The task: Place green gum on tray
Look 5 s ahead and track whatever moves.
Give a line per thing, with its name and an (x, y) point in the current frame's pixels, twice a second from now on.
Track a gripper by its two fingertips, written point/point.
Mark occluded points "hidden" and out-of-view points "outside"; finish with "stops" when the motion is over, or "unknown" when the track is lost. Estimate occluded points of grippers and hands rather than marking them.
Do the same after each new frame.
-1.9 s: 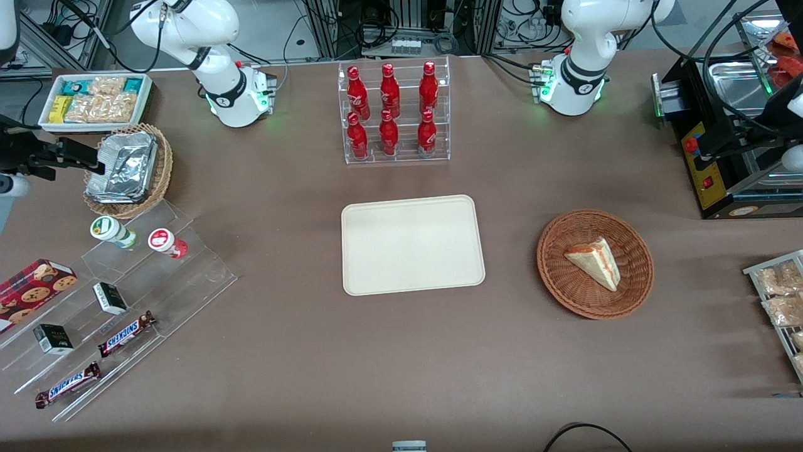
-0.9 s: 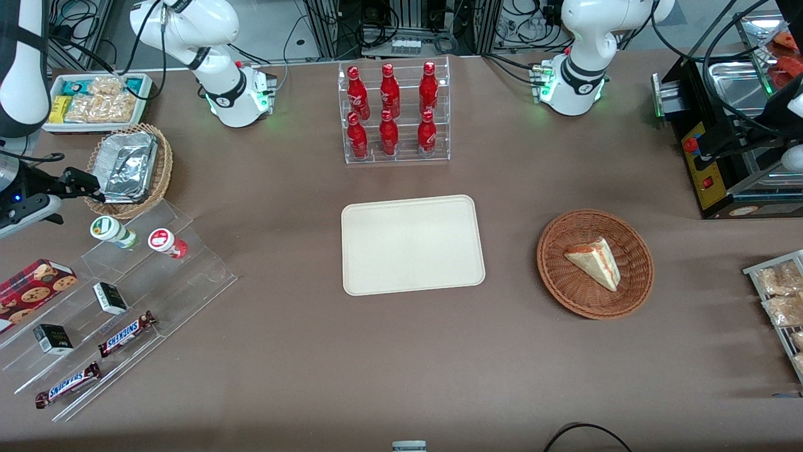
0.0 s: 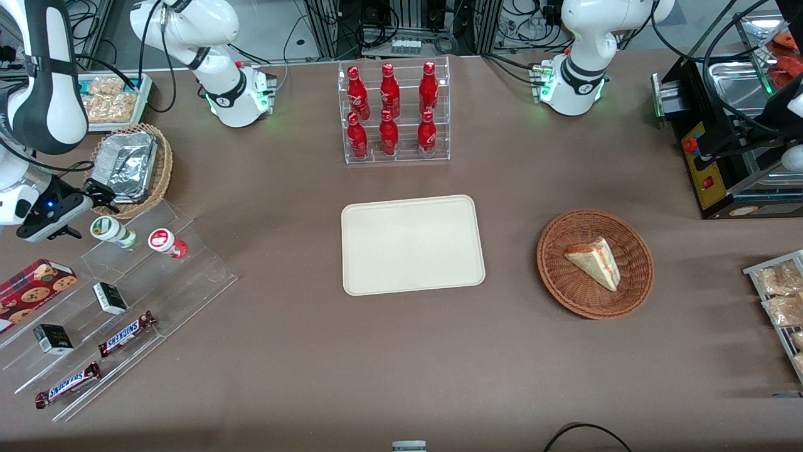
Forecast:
green and white gum bottle: (113, 231) (113, 231) (113, 231) (113, 231) (113, 231) (113, 231) (106, 233) (134, 226) (192, 219) (278, 213) (363, 209)
gripper: (80, 235)/(115, 212) (83, 237)/(118, 215) (84, 237)/(118, 215) (85, 239)/(119, 217) (87, 240)/(121, 219) (98, 239)/(119, 225) (92, 241)/(114, 227) (103, 235)/(126, 219) (172, 220)/(196, 206) (255, 204)/(280, 195) (341, 211)/(366, 206)

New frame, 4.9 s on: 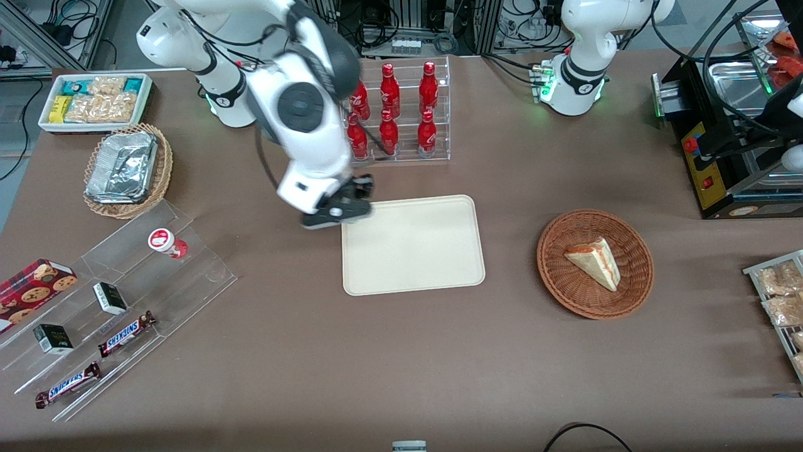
green and white gum bottle: (354, 208) (395, 224) (412, 227) stops
gripper: (332, 209)/(356, 204) (384, 222)/(406, 220) (404, 225)/(425, 222) (405, 230)/(425, 228) (404, 231)/(424, 229) (397, 230)/(430, 227) (358, 204)/(396, 199) (260, 183)/(302, 175) (154, 184)/(199, 176) (84, 190)/(132, 186) (64, 190)/(111, 189)

